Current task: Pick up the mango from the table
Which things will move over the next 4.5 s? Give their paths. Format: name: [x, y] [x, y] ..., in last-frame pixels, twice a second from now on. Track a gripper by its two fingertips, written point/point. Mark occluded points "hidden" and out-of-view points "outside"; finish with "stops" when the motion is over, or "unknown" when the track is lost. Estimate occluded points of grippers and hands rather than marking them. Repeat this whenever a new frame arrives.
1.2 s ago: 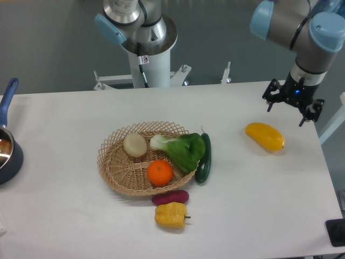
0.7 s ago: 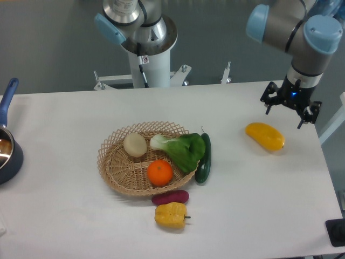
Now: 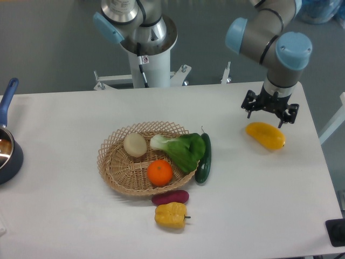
yellow mango: [265, 137] [265, 137] [265, 137] [265, 137] [266, 136] [272, 138] [278, 146] [279, 154] [271, 158] [266, 159]
gripper: [281, 122]/[253, 114] [286, 119]/[258, 122] [279, 118]/[253, 125] [280, 121]/[255, 129] [280, 123]/[256, 133] [278, 128]/[271, 131] [283, 139]/[280, 141] [282, 150]/[277, 152] [277, 156]/[273, 157] [271, 152]/[266, 152]

